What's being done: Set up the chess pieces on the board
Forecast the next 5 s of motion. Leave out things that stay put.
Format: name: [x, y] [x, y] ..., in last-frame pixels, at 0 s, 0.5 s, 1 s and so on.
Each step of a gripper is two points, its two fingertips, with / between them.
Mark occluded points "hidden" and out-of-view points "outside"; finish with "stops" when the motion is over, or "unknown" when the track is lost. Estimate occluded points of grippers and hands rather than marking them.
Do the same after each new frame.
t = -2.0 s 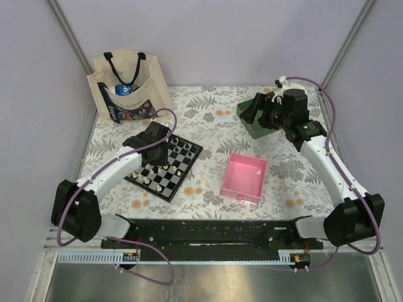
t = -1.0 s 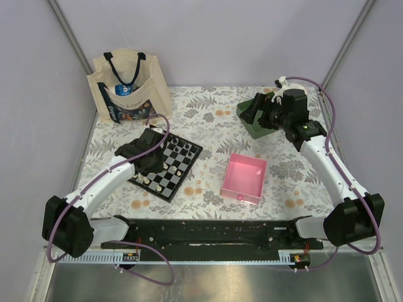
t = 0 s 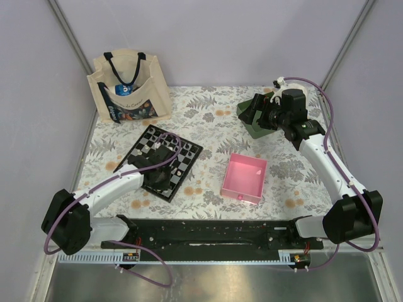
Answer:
robot's left gripper: [165, 189]/[166, 189] [163, 189]/[164, 189] [162, 187]/[163, 187] [163, 188]/[165, 188] [160, 187]/[171, 188] [154, 179]/[165, 179] [152, 182]/[160, 181] [154, 186]/[160, 185] [156, 186]/[158, 186] [154, 183]/[155, 183] [153, 183]/[154, 183]

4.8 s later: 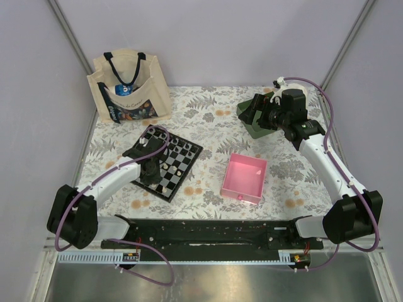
robot's left gripper: [153, 183]/[154, 183] [151, 183]/[156, 183] [150, 177]/[159, 176] [163, 181]/[170, 181] [162, 186]/[168, 187] [164, 188]/[166, 188] [160, 187]/[161, 187] [159, 186]/[160, 186] [160, 186]/[162, 186] [158, 184]/[169, 184] [152, 167]/[173, 166]

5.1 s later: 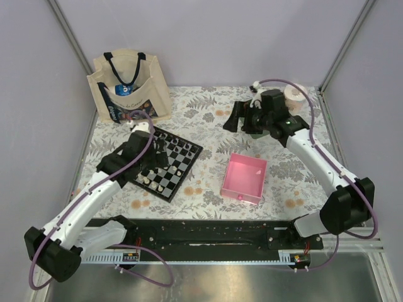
robot's left gripper: [144, 161]/[167, 159] [101, 169]/[118, 153] [109, 170]/[127, 156] [119, 154]/[136, 147] [127, 153]/[137, 149] [130, 152]/[140, 148] [132, 153]/[140, 150] [133, 152]/[141, 148] stops
robot's right gripper: [223, 127]/[241, 128] [191, 161]/[205, 156] [179, 164]/[194, 157] [195, 154]/[215, 145] [210, 145]/[231, 138] [212, 146]/[233, 140] [213, 145]/[235, 139] stops

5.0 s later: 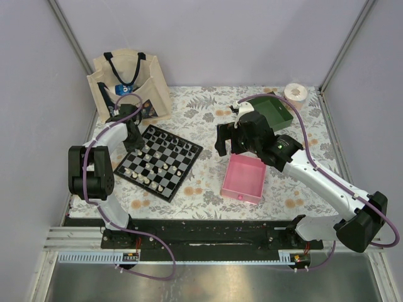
white chess piece: [139, 152] [132, 153] [125, 153] [115, 163] [119, 167] [121, 168] stops
robot's left gripper: [135, 151]/[140, 149] [137, 151]/[139, 151] [129, 148]/[130, 148] [114, 163]/[115, 162] [117, 166]/[117, 166] [119, 167]/[120, 167] [120, 168]/[120, 167] [120, 168]/[121, 167] [117, 170]/[123, 165] [106, 157]/[118, 147] [108, 156]/[129, 146]
robot's right gripper: [216, 146]/[237, 140] [216, 146]/[237, 141] [216, 146]/[237, 141] [216, 146]/[237, 141] [217, 147]/[238, 141] [217, 147]/[238, 142] [217, 148]/[238, 142] [217, 148]/[238, 142] [217, 148]/[238, 142] [211, 155]/[231, 150] [191, 158]/[207, 153]

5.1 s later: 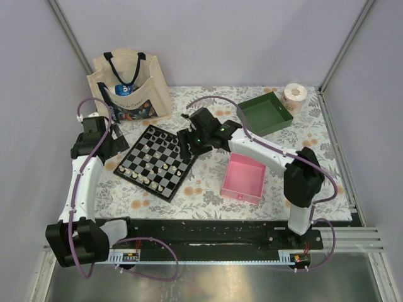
white chess piece: [166, 166] [166, 166] [166, 166] [166, 166] [166, 166] [166, 166] hidden hidden hidden hidden [167, 192]
robot's right gripper: [181, 157]/[195, 152] [160, 157]/[172, 152] [162, 163]/[171, 157] [163, 166]/[171, 161] [162, 165]/[169, 161] [163, 166]/[168, 163] [165, 166]/[167, 164] [165, 170]/[167, 168] [164, 189]/[166, 187] stops

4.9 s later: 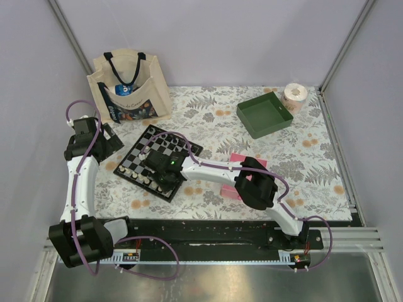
white chess pawn: hidden hidden hidden hidden hidden [179, 173] [179, 173] [179, 173] [178, 174] [175, 178] [173, 182]
robot's right gripper: [164, 191]/[167, 190] [165, 191]/[167, 189] [164, 192]/[168, 188] [163, 192]/[170, 186] [171, 168]/[179, 164] [177, 171]/[185, 167] [176, 171]/[183, 168] [176, 172]/[182, 170] [178, 172]/[180, 171] [173, 180]/[174, 179] [172, 183]/[173, 182]

